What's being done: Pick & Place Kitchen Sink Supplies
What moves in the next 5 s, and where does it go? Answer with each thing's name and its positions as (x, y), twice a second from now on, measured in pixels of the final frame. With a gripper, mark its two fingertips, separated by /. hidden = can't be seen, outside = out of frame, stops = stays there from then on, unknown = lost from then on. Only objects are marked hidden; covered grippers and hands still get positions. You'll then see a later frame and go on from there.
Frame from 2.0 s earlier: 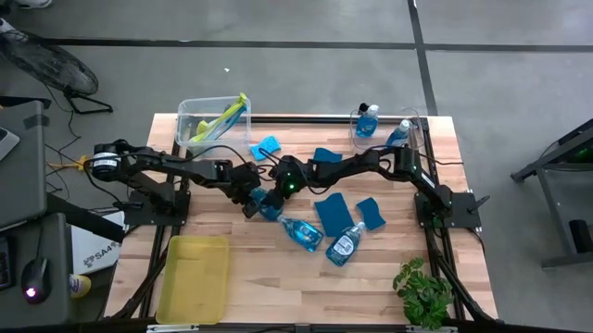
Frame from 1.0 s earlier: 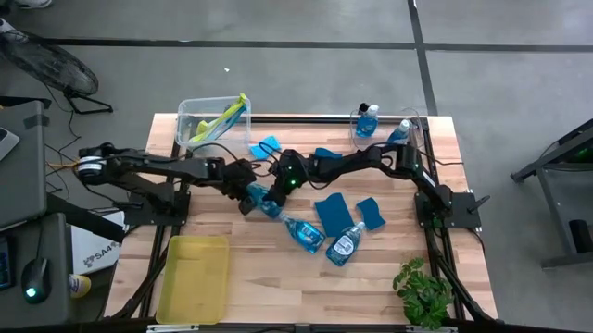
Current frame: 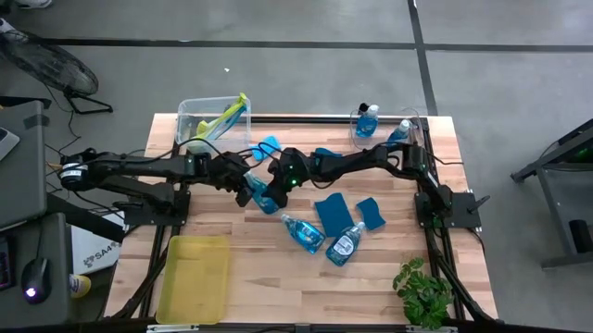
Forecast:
blue dish soap bottle: (261, 193) (261, 197) (260, 200) (259, 202) (259, 199) (260, 193) (269, 170) (285, 142) (309, 119) (355, 120) (369, 126)
robot's left gripper: (252, 180)/(257, 188) (258, 181)/(262, 190) (263, 188)/(266, 198) (266, 187)/(268, 197) (264, 168)/(267, 179) (239, 154)/(243, 166) (226, 158)/(231, 169) (234, 171)/(237, 181) (233, 180)/(235, 190) stops
robot's right gripper: (261, 198)/(262, 195) (260, 202)/(261, 198) (261, 205)/(260, 201) (257, 206)/(257, 201) (255, 199)/(255, 194) (259, 195)/(259, 190) (265, 177)/(266, 171) (280, 145)/(282, 140) (306, 122)/(309, 117) (352, 124)/(356, 121) (367, 129)/(372, 127)

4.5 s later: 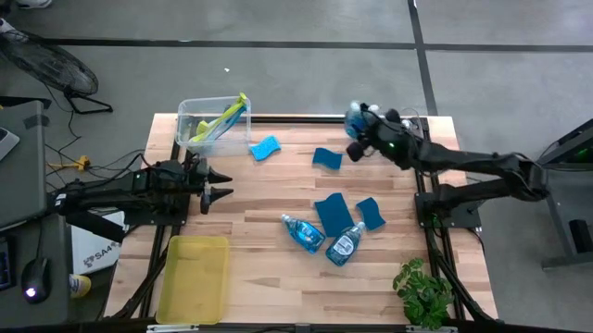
blue dish soap bottle: (355, 120) (369, 126) (368, 126) (367, 128) (366, 129) (365, 130) (364, 130) (364, 130) (363, 130) (363, 131) (365, 138)
robot's right gripper: (352, 124)/(356, 121) (367, 129)/(372, 127) (369, 130)/(374, 129) (363, 131)/(368, 130) (359, 130)/(364, 129) stops

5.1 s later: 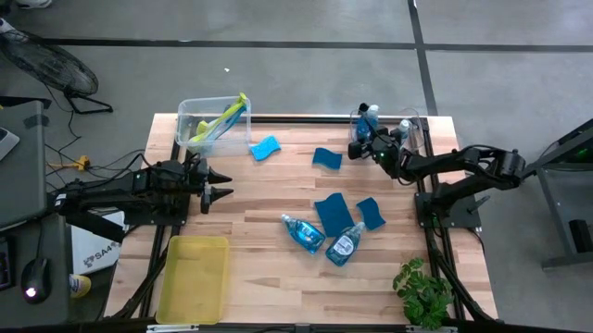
robot's left gripper: (232, 180)/(233, 190) (231, 180)/(233, 190) (231, 180)/(233, 190) (231, 180)/(233, 190) (233, 181)/(234, 191) (249, 190)/(249, 200) (264, 208)/(262, 218) (273, 215)/(273, 225) stops
robot's right gripper: (356, 132)/(367, 129) (356, 132)/(368, 128) (363, 126)/(375, 123) (375, 124)/(386, 120) (358, 143)/(366, 134) (334, 182)/(338, 170) (326, 210)/(329, 198) (321, 227)/(324, 216) (318, 239)/(319, 227) (315, 242)/(316, 229) (310, 240)/(313, 227)

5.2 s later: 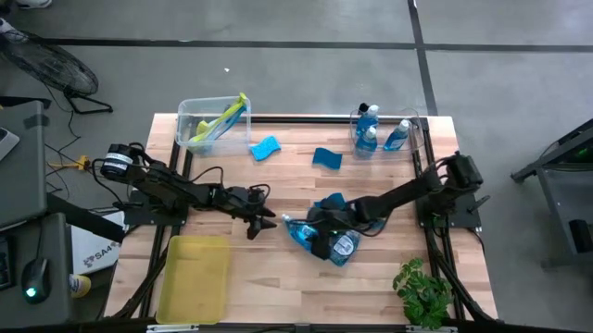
blue dish soap bottle: (304, 234) (302, 234) (296, 241) (293, 231) (292, 225) (290, 222) (289, 220) (288, 220) (289, 220) stops
robot's right gripper: (305, 240)/(308, 227) (307, 239)/(312, 228) (304, 245)/(308, 234) (302, 225)/(306, 215) (303, 216)/(308, 206) (301, 215)/(305, 204) (301, 215)/(305, 205) (300, 215)/(305, 204) (301, 215)/(305, 204) (300, 212)/(304, 201) (304, 211)/(308, 199)

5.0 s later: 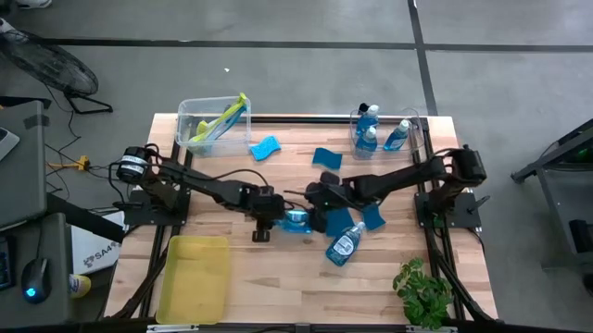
blue dish soap bottle: (293, 221) (299, 216) (304, 211) (309, 206) (312, 202) (312, 200) (307, 197) (304, 188) (313, 178) (326, 183) (326, 189)
robot's left gripper: (276, 216)/(275, 224) (281, 210)/(281, 218) (293, 202)/(293, 210) (293, 203)/(294, 211) (293, 203)/(293, 211) (292, 198)/(291, 215) (271, 177)/(272, 195) (265, 176)/(267, 194) (251, 171)/(256, 187) (275, 180)/(277, 198) (293, 179)/(293, 198)
robot's right gripper: (304, 211)/(308, 199) (309, 223)/(312, 209) (315, 221)/(318, 210) (314, 206)/(317, 198) (310, 202)/(312, 196) (311, 198)/(313, 194) (305, 194)/(309, 189) (299, 191)/(303, 185) (313, 174)/(318, 169) (326, 188)/(328, 181) (325, 196)/(325, 188)

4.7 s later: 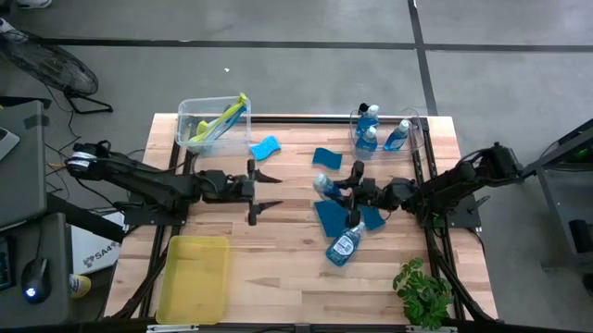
robot's left gripper: (283, 183)/(284, 202) (297, 177)/(295, 196) (311, 180)/(307, 199) (320, 180)/(315, 200) (322, 185)/(319, 197) (322, 186)/(318, 198) (325, 187)/(319, 204) (331, 193)/(325, 207) (330, 195)/(326, 205) (331, 194)/(327, 203) (331, 187)/(329, 197)
robot's right gripper: (325, 192)/(326, 185) (324, 195)/(324, 187) (324, 192)/(323, 184) (324, 193)/(323, 186) (324, 194)/(323, 186) (324, 194)/(323, 187) (324, 194)/(323, 186) (323, 196)/(322, 188) (322, 196)/(322, 188) (323, 199)/(322, 186) (337, 194)/(336, 181)

